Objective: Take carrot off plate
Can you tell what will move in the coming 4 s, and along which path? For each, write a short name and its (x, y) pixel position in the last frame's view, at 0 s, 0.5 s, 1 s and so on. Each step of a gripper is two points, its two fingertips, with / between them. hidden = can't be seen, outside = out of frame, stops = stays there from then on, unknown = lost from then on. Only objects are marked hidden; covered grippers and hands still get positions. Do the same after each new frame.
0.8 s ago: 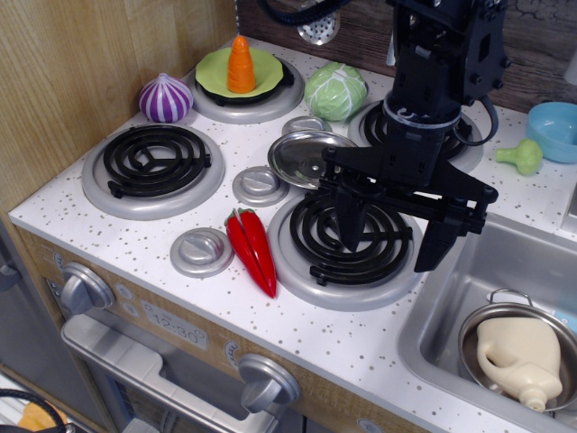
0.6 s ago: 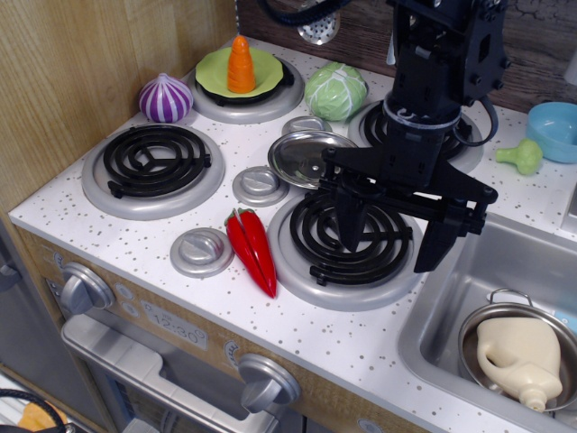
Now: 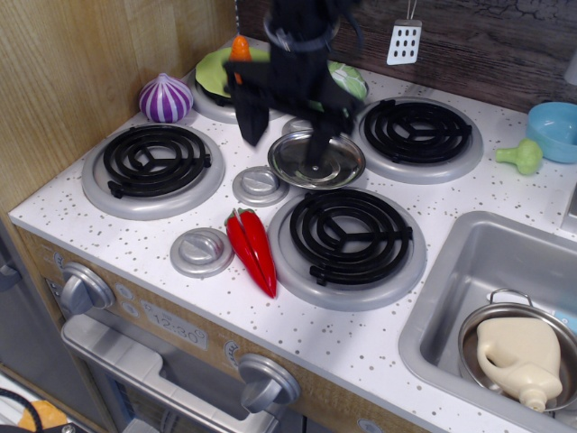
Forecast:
orange toy carrot: (241, 68) (241, 68) (241, 68) (241, 68) (241, 68) (242, 66) (241, 48) (242, 74) (256, 101)
black robot gripper: (252, 145)/(312, 164) (206, 94)/(254, 113) (205, 71)/(248, 90) (212, 57)/(250, 77) (221, 62)/(256, 81) (228, 61)/(252, 74) (229, 42)/(252, 56) (228, 67)/(256, 81) (240, 95)/(269, 107)

